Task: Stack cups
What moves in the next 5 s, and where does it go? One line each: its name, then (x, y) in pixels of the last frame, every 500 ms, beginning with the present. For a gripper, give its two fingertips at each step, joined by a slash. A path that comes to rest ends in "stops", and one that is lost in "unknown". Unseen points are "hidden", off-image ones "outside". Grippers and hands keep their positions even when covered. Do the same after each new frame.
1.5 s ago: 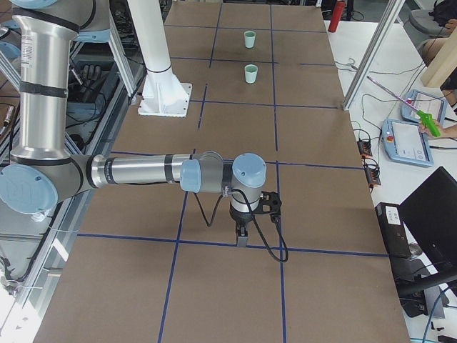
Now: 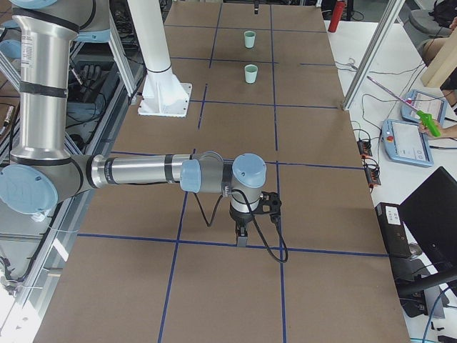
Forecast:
pale green cup: (250, 39) (250, 39) (250, 39) (250, 39) (250, 40) (252, 32) (255, 25) (255, 34) (254, 42) (254, 50) (254, 56)
robot's left gripper: (255, 11)/(255, 16) (251, 22)/(251, 27) (249, 30)/(249, 35) (248, 34)/(248, 40) (249, 38)/(249, 40) (249, 36)/(249, 36) (254, 23)/(254, 23) (260, 20)/(260, 20) (253, 38)/(253, 38) (252, 49)/(252, 49) (252, 55)/(252, 56)

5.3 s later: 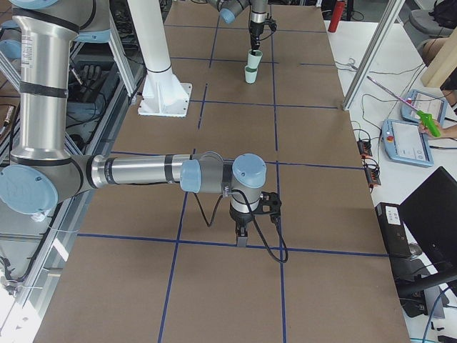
pale green cup: (254, 59) (254, 61) (252, 69) stops
robot's left gripper: (252, 57)/(252, 57) (251, 59)/(251, 59) (251, 57)/(252, 61) (260, 43)/(263, 49) (272, 16)/(273, 23) outside/(269, 4) outside/(259, 2) outside/(256, 2) outside stops

